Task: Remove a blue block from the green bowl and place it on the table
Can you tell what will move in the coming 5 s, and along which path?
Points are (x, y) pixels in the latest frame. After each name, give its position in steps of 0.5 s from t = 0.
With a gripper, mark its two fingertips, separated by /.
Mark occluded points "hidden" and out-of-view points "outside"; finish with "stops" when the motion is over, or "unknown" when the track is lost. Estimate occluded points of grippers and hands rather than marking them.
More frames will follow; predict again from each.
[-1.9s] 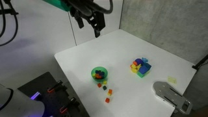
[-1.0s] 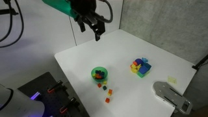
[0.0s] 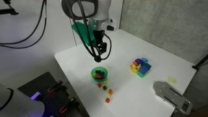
gripper: (99, 55)/(92, 46) (101, 63)/(95, 55) (100, 68)/(96, 60) (101, 69)/(97, 61) (102, 72)/(99, 64) (104, 74)/(101, 66) (104, 75)/(102, 68) (103, 75)/(102, 70) (103, 75)/(101, 70) (103, 76)/(102, 70) (103, 75)/(102, 72)

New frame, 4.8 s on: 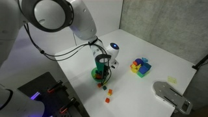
gripper: (103, 76)/(102, 71) (103, 75)/(102, 72) (103, 72)/(103, 70) (105, 73)/(105, 70) (109, 84)/(109, 81) (108, 95)/(108, 92) (106, 100)/(106, 96) (105, 101)/(105, 97) (105, 101)/(105, 97) (107, 104)/(106, 93) (110, 99)/(107, 88)

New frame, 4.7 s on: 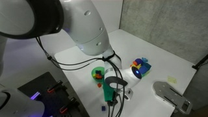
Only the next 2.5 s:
gripper: (108, 103)/(106, 91) (111, 94)/(108, 83) (109, 78)/(104, 70) (105, 67)/(98, 61) (96, 64)/(89, 57) (92, 61)/(85, 53)

